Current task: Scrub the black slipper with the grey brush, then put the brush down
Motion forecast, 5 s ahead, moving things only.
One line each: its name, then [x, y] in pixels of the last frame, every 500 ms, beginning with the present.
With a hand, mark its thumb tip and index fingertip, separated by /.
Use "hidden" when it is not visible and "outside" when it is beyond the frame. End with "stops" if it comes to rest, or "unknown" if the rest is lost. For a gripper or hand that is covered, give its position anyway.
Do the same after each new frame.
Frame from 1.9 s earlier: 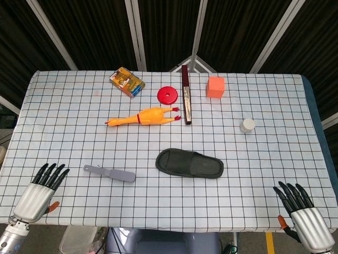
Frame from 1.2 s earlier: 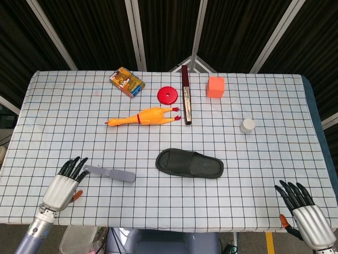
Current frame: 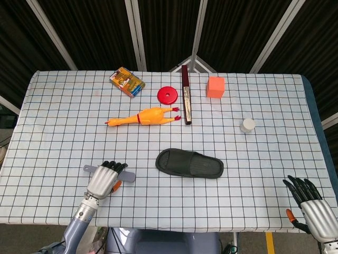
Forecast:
grey brush: [111, 174] [112, 170] [112, 171] [111, 174] [110, 177] [109, 179] [111, 173] [122, 161] [139, 155] [146, 155] [147, 156]
left robot hand: [120, 181]/[127, 165] [123, 180]/[129, 165] [124, 180]/[131, 166] [126, 181]/[132, 168] [126, 182]/[131, 170] [126, 183]/[130, 170] [128, 177]/[132, 163] [139, 166]/[144, 152] [156, 160]/[161, 145] [162, 161]/[167, 146] [164, 161]/[169, 147]
right robot hand: [287, 210]/[283, 180] [289, 209]/[284, 179] [289, 209]/[285, 179] [289, 208]/[285, 179] [290, 209]/[286, 179] [290, 209]/[286, 179] [277, 205]/[272, 177] [236, 196]/[223, 179] [200, 193]/[186, 178] [190, 190]/[176, 176] [189, 188]/[177, 173]

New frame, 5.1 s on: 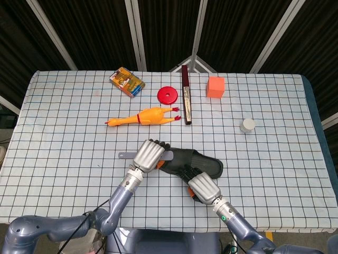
grey brush: [147, 156] [154, 158] [164, 161] [168, 162] [151, 158] [161, 161] [163, 161] [154, 158] [132, 159] [99, 167] [93, 169]
left robot hand: [164, 161]/[170, 147] [170, 164]/[176, 150] [180, 168]/[184, 154] [184, 169]/[189, 155] [167, 164]/[174, 149] [177, 167]/[182, 152] [179, 167]/[183, 152] [170, 164]/[175, 150] [148, 165]/[155, 151] [116, 174]/[123, 160] [109, 177]/[116, 164]
right robot hand: [189, 187]/[178, 173] [190, 189]/[176, 174] [191, 190]/[178, 175] [191, 191]/[178, 176] [190, 193]/[176, 179] [189, 193]/[175, 178] [189, 193]/[175, 179] [190, 193]/[177, 177] [207, 192]/[197, 173] [247, 192]/[239, 167] [264, 195]/[257, 168]

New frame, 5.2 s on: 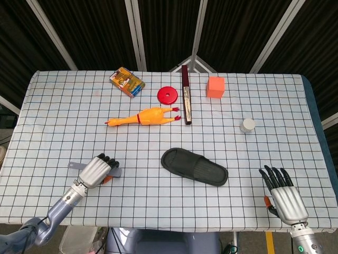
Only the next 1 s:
left robot hand: [112, 177]/[118, 164] [115, 182]/[127, 162] [81, 185]/[88, 152]
right robot hand: [266, 196]/[259, 169] [265, 197]/[258, 171] [271, 198]/[266, 170]

